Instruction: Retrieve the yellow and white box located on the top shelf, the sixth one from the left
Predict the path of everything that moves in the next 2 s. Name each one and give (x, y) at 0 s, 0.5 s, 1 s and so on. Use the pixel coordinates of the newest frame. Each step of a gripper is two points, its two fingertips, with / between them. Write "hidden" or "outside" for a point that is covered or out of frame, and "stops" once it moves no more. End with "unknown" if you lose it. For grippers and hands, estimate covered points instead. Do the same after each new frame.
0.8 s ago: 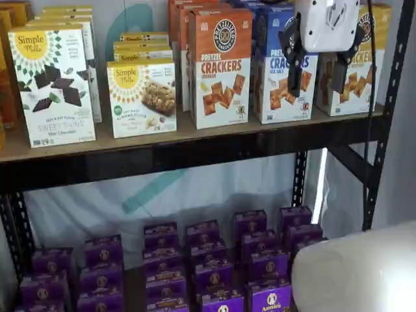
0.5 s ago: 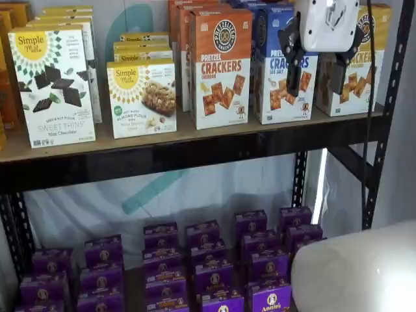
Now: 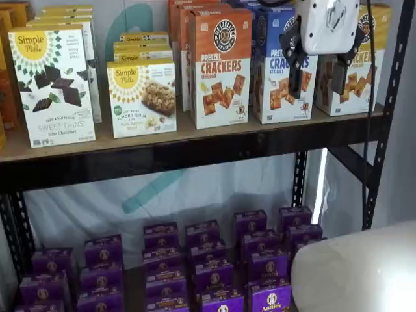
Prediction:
white gripper with black fingers: (296, 98)/(339, 94) (302, 94)/(344, 91) (310, 88)/(350, 85) (320, 80)/(358, 77) (330, 72)/(365, 70)

